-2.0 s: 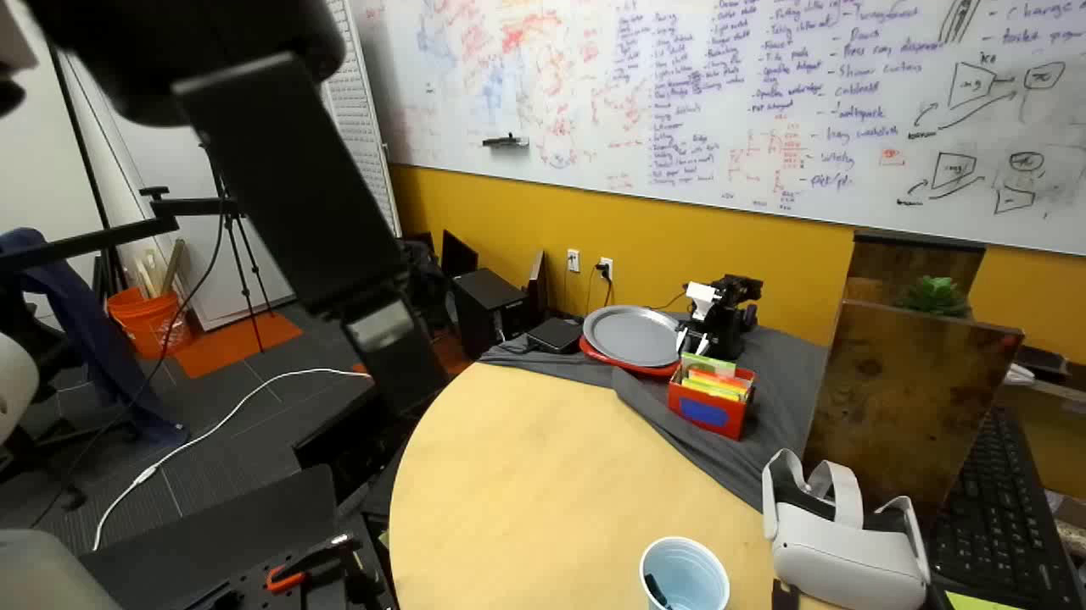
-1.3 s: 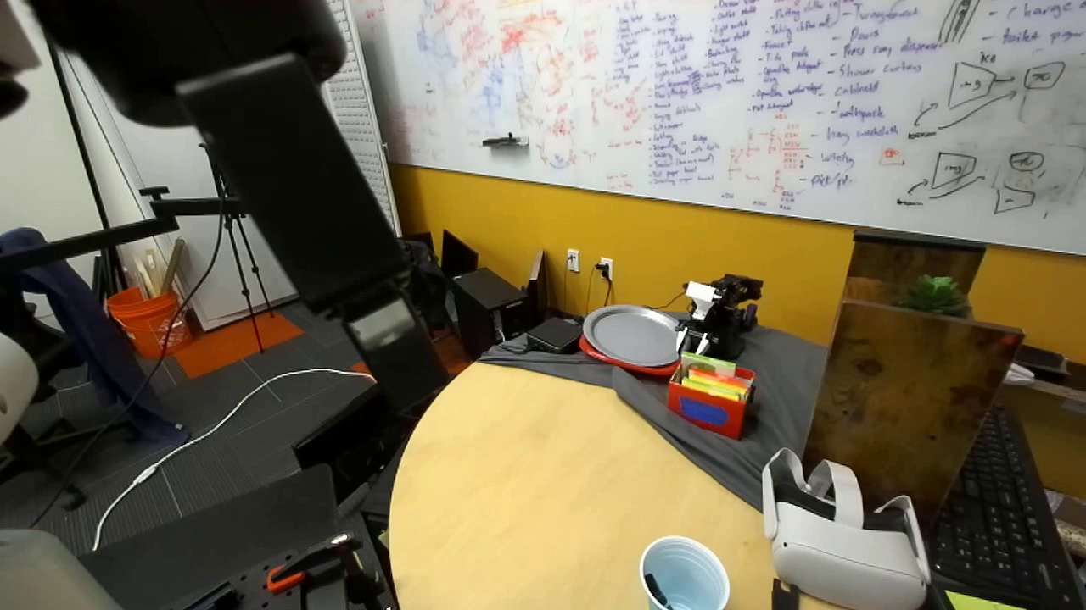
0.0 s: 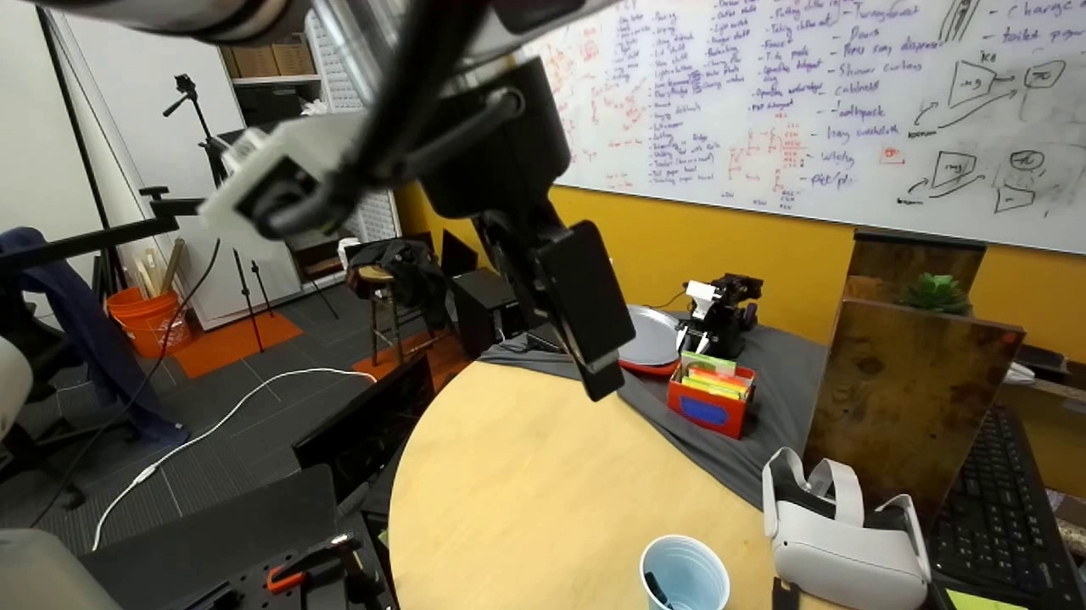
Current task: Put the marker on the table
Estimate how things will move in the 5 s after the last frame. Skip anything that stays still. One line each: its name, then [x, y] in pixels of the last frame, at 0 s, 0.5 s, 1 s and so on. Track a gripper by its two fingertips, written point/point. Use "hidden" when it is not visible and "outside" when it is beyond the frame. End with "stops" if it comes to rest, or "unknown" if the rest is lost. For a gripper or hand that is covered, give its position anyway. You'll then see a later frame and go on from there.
gripper: [603, 390]/[542, 326] [649, 428]/[586, 360] [679, 470]/[614, 399] [677, 517]/[617, 441] [676, 519]/[617, 443] [672, 531]/[617, 451] [684, 563]/[629, 482] [697, 565]/[644, 490] [707, 568]/[655, 498] [693, 572]/[649, 500] [707, 585]/[666, 510]

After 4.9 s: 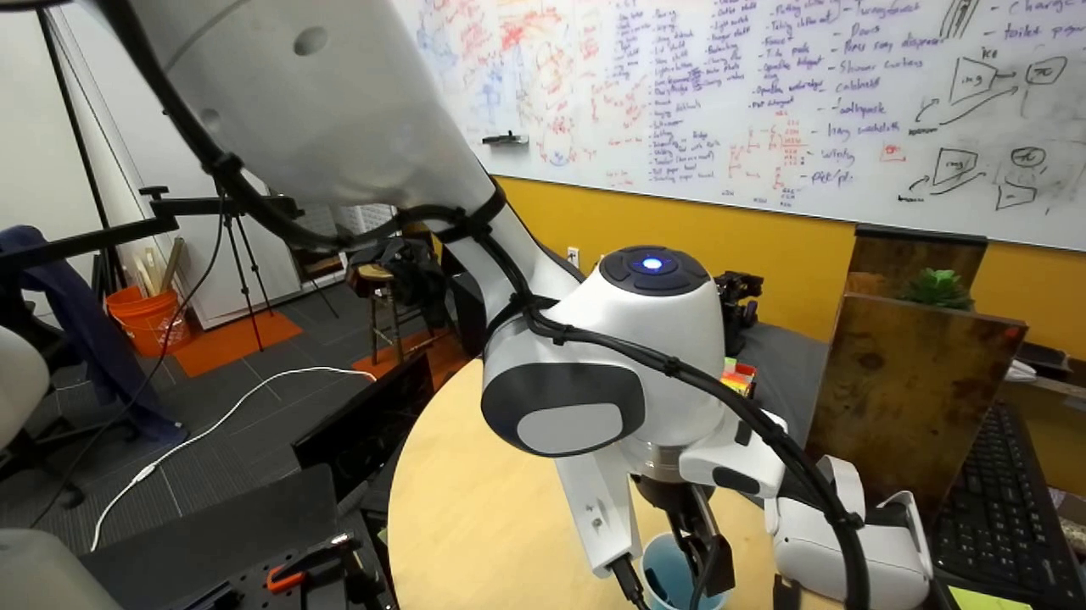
gripper: [701, 582]/[660, 507] [716, 584]/[680, 519] [708, 575]/[678, 523] [698, 582]/[674, 536] [685, 590]/[662, 545] [681, 586]/[662, 546] [679, 591]/[660, 549] [681, 593]/[662, 553] [675, 595]/[657, 554] [675, 608]/[657, 564] [677, 608]/[660, 569]

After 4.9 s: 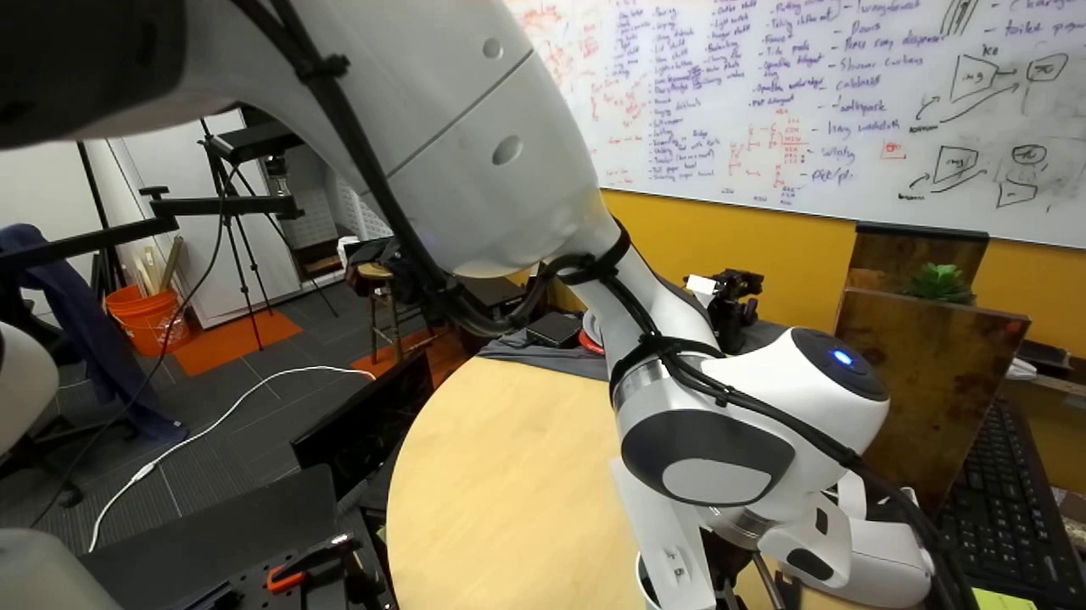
black-capped marker: [663, 600] [663, 600] [663, 600] [663, 600] [663, 600] [665, 600] [667, 598] [666, 595] [665, 592] [662, 582] [657, 569]
gripper: outside/[659, 568] [672, 585]/[671, 584] [676, 586]/[669, 572] [678, 593]/[662, 556] [673, 588]/[658, 556] [671, 601]/[657, 570] [667, 600]/[662, 590] [669, 599]/[665, 589] [670, 592]/[665, 582] [657, 581]/[652, 571] [651, 565]/[645, 556]

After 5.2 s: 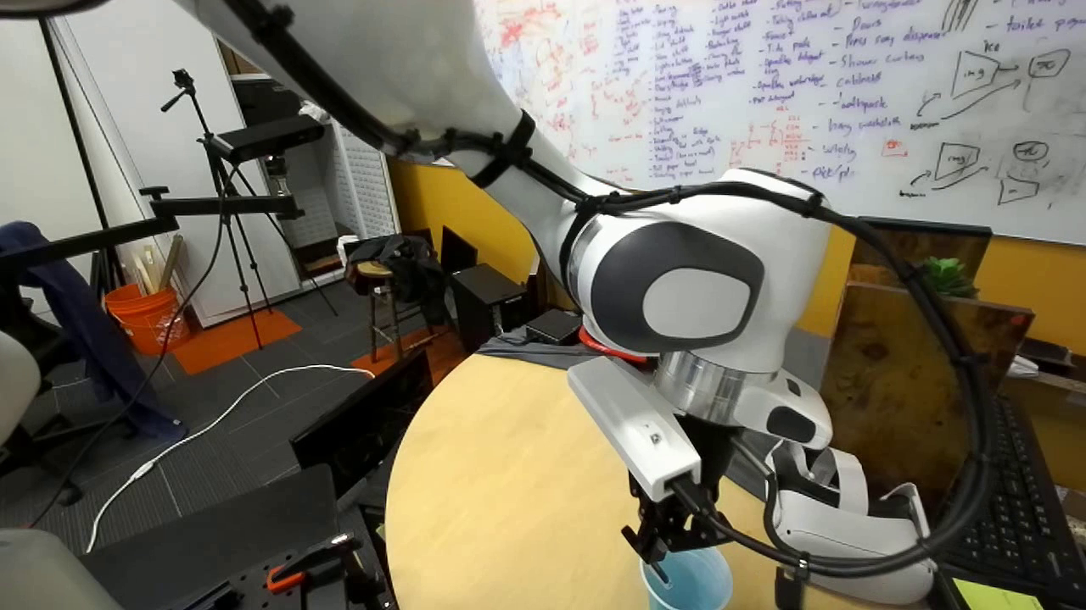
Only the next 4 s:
black-capped marker: [655, 564] [655, 534] [648, 497] [631, 460] [621, 444] [618, 433] [617, 422] [608, 438] [599, 463]
gripper: [649, 557]/[643, 548] [645, 526]/[638, 518] [640, 482]/[633, 477] [623, 444]/[616, 441] [613, 431]/[606, 429] [615, 422]/[608, 421] [616, 416]/[610, 415] [618, 411]/[602, 409] [638, 408]/[594, 402]

